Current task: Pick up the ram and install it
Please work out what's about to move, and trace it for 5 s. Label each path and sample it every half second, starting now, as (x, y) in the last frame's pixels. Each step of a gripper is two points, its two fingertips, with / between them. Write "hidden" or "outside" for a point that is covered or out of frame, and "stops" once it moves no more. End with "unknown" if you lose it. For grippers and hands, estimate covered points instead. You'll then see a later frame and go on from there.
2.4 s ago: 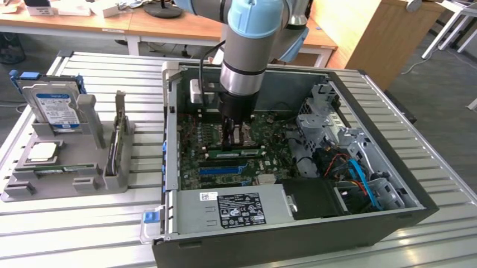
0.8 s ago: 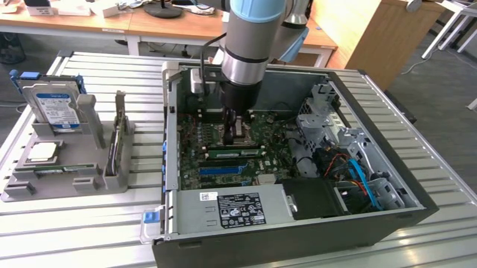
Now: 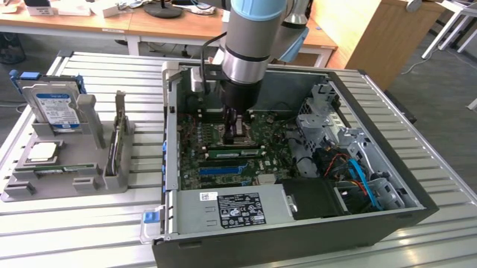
black robot gripper: (228, 144)/(228, 141) (231, 144)/(231, 141) (236, 144)/(236, 141) (239, 144)/(239, 141) stops

